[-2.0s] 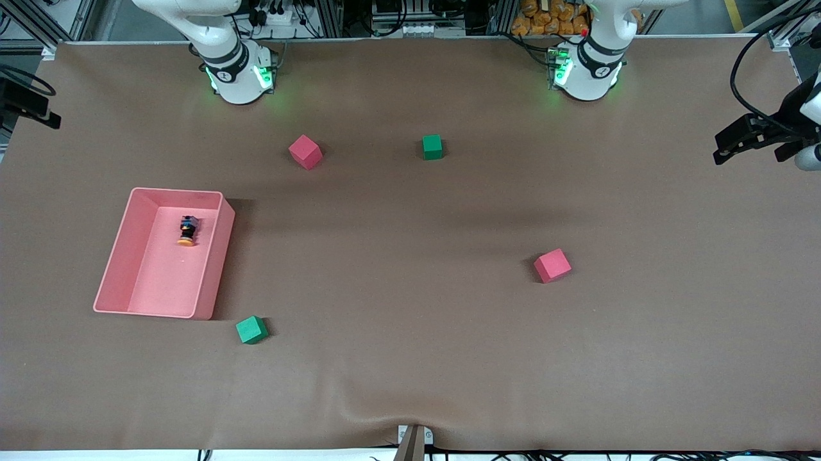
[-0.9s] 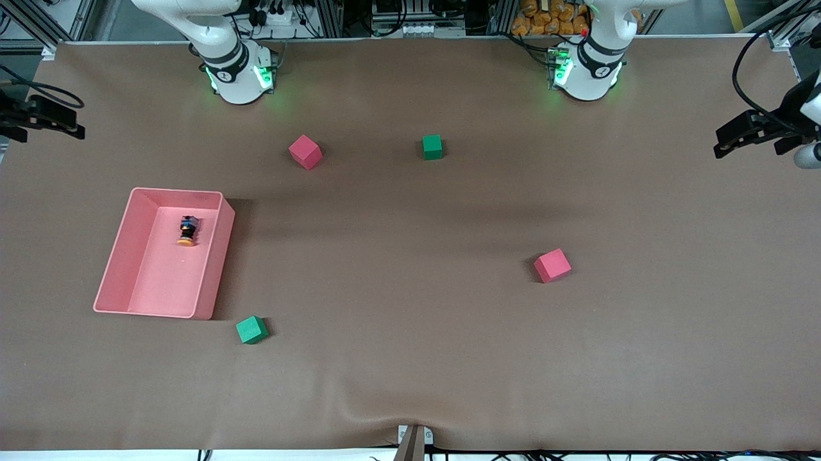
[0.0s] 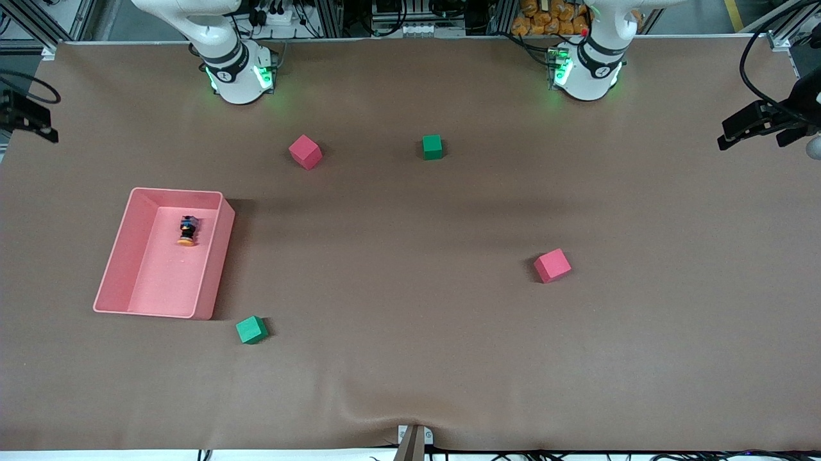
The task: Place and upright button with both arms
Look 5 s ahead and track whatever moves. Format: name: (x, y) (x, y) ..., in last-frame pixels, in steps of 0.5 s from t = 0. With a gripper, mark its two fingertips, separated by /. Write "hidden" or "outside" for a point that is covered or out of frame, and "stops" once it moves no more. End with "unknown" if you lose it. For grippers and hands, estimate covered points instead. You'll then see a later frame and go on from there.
black push button with orange cap: (187, 230) (187, 230) (187, 230) (187, 230) (187, 230) (187, 230) (166, 232) (170, 237) (298, 236) hidden hidden
robot's left gripper: (722, 146)/(776, 142) (729, 148)/(783, 143) (731, 151)/(784, 145) (729, 151)/(781, 146) (729, 151)/(782, 146) (734, 151)/(787, 145) (732, 153)/(785, 147) (732, 155)/(784, 149) (732, 156)/(784, 150) stops
robot's right gripper: outside/(56, 139) (84, 226)/(128, 217) (127, 231)/(164, 221) (154, 231)/(188, 222) (169, 229)/(200, 223) (184, 231)/(195, 229) (166, 233)/(177, 229) (162, 238)/(175, 231) (290, 246)/(303, 240) (355, 232)/(368, 229) (394, 235)/(406, 236)

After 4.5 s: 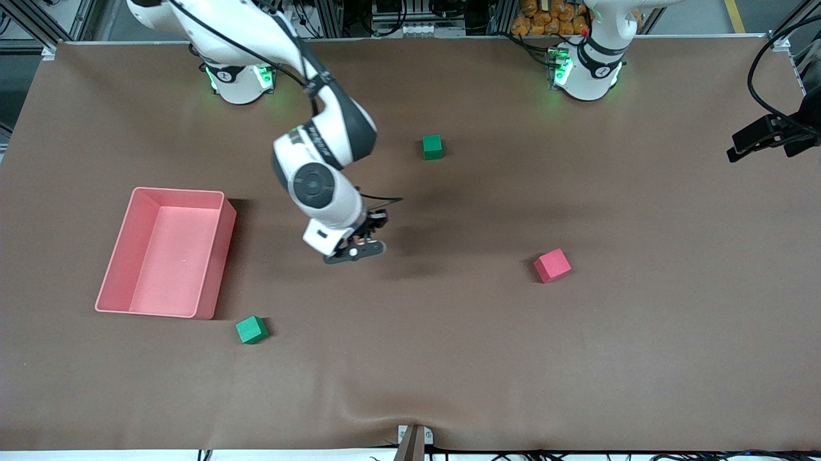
robot's left gripper: (732, 158)/(785, 152) (732, 162)/(785, 156) (733, 165)/(786, 159) (736, 166)/(789, 160) (738, 170)/(790, 164) (738, 171)/(791, 165) (740, 177)/(792, 170) (735, 170)/(787, 164) (735, 168)/(787, 162) (733, 168)/(784, 162) (662, 203)/(709, 204)
robot's right gripper: (357, 232)/(370, 229) (395, 236)/(407, 236) (411, 242)/(423, 243) (432, 230)/(443, 230) (424, 231)/(455, 231) (403, 224)/(440, 224) (319, 252)/(359, 247) (230, 261)/(273, 255) (113, 255)/(160, 250) (64, 222)/(114, 217) (25, 184)/(78, 180)

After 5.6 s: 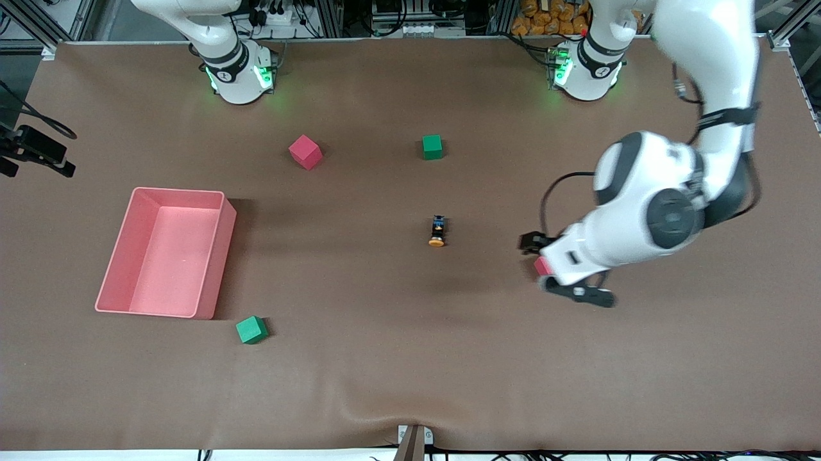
robot's left gripper: (524, 251)/(564, 262) (443, 235)/(480, 240) (426, 229)/(460, 232) (422, 224)/(455, 229) (425, 221)/(453, 226) (423, 217)/(447, 221) (428, 216)/(446, 219) (429, 217)/(448, 221) stops

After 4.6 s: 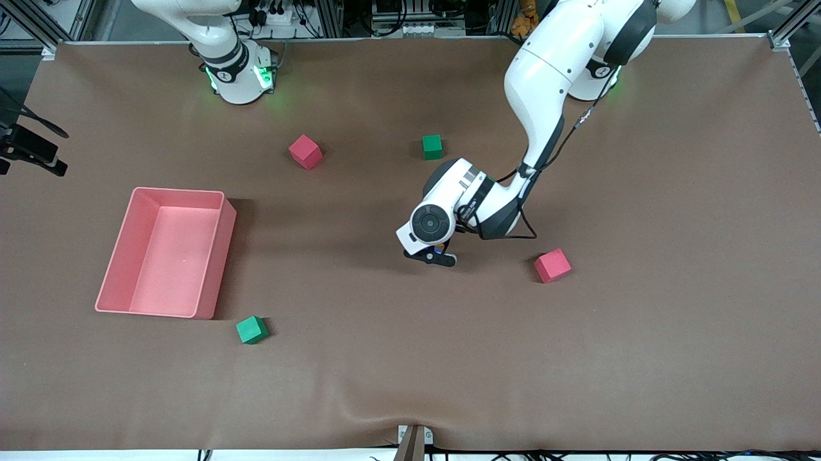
black push button with orange cap: hidden hidden hidden hidden (428, 279) (426, 284) (422, 290) (418, 297) (407, 288) (403, 281) (403, 279)
robot's left gripper: (433, 220)/(447, 223) (433, 222)/(445, 224) (427, 227)/(439, 228) (432, 249)/(446, 246) (417, 270)/(429, 265) (414, 284)/(425, 279) (417, 300)/(429, 296) (417, 305)/(429, 303) (398, 287)/(410, 285) stops

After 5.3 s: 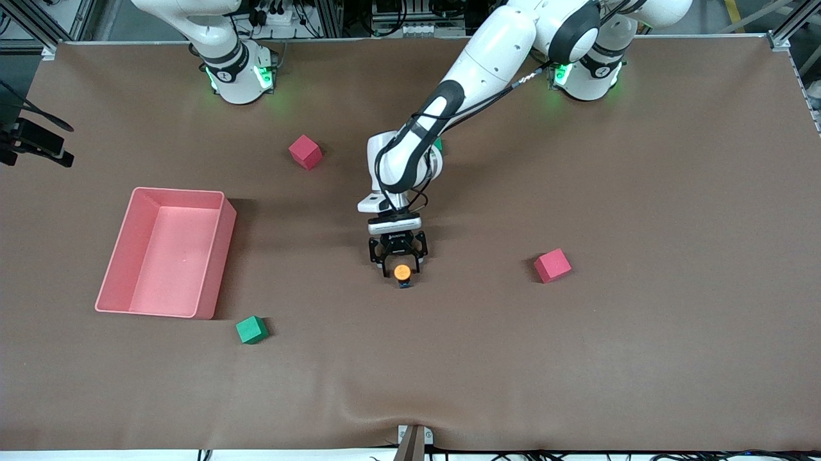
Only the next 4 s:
robot's left gripper: (387, 276)/(417, 272) (372, 258)/(405, 250) (362, 229)/(395, 216) (395, 215)/(431, 195) (500, 225)/(541, 202) (595, 211)/(643, 192) (639, 187)/(693, 175) (688, 171)/(744, 163) (695, 158)/(747, 152)
robot's right gripper: (17, 160)/(70, 162) (17, 160)/(70, 162) (17, 160)/(70, 162) (15, 160)/(68, 162) (14, 160)/(66, 162) outside/(44, 160) outside/(51, 167) stops

